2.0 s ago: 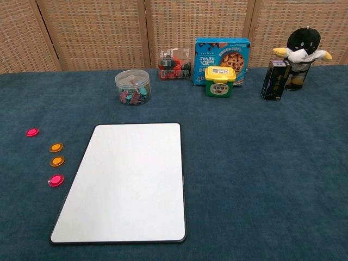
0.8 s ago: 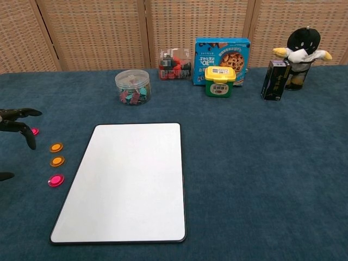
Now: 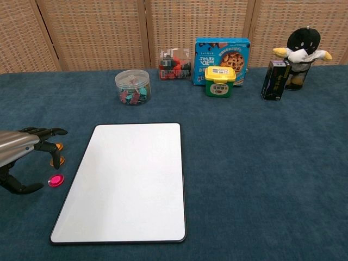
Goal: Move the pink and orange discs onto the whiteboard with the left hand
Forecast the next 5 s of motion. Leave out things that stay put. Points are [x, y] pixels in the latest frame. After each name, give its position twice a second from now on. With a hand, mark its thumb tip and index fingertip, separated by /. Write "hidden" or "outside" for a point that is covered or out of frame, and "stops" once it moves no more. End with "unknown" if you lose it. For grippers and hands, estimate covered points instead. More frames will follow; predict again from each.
pink disc: [56, 180] [56, 180] [58, 179] [55, 167] [87, 134] [102, 136] [106, 140] stops
orange disc: [56, 147] [56, 147] [56, 147] [56, 147] [56, 147] [56, 147] [56, 147] [56, 147] [56, 147] [56, 145] [74, 146]
left robot hand: [43, 185]/[57, 169] [50, 187]/[64, 171] [56, 188]/[66, 176] [53, 175]/[64, 164] [85, 141]/[94, 132] [82, 139]/[98, 119] [62, 145]/[78, 128] [53, 151]/[65, 140] [53, 153]/[63, 143] [52, 151]/[60, 141] [70, 152]/[78, 141]

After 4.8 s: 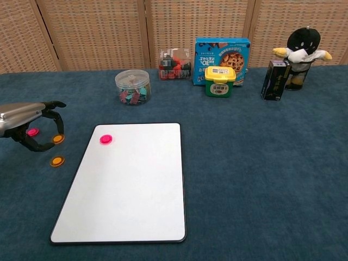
orange disc: [58, 139] [98, 157] [123, 175] [124, 188] stops
orange disc: [57, 161] [57, 161] [57, 161] hidden [57, 161] [57, 161] [57, 161] [54, 162] [74, 162] [88, 178] [89, 185]
left robot hand: [54, 144]/[61, 134] [93, 163]/[103, 151] [106, 173]/[123, 152] [68, 170]/[91, 142] [38, 168]/[56, 148] [47, 168]/[62, 151] [53, 170]/[64, 156] [52, 170]/[60, 158] [71, 170]/[80, 157] [84, 187]/[95, 173] [84, 194]/[95, 180]

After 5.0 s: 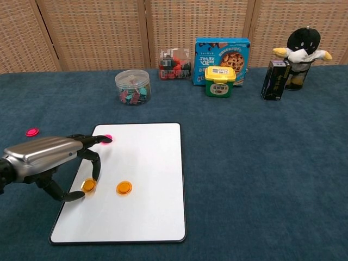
pink disc: [32, 132] [32, 132] [32, 132] [32, 132] [32, 132] [30, 132] [35, 125] [87, 116] [117, 125] [125, 135] [127, 138]
left robot hand: [84, 194]/[95, 180] [57, 165]/[74, 144] [30, 143]/[47, 122] [18, 136]/[29, 123] [27, 138]/[36, 126] [29, 139]/[36, 129] [35, 129]/[41, 121] [86, 121]/[93, 113] [116, 130]/[123, 121] [125, 141]/[131, 132] [127, 143]/[133, 134]

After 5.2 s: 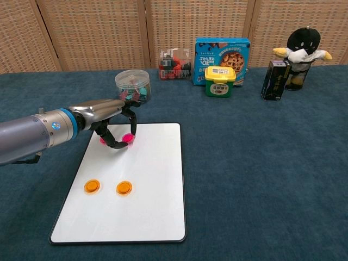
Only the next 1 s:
left robot hand: [128, 144]/[134, 135] [127, 142]/[138, 129] [85, 131]/[101, 84]

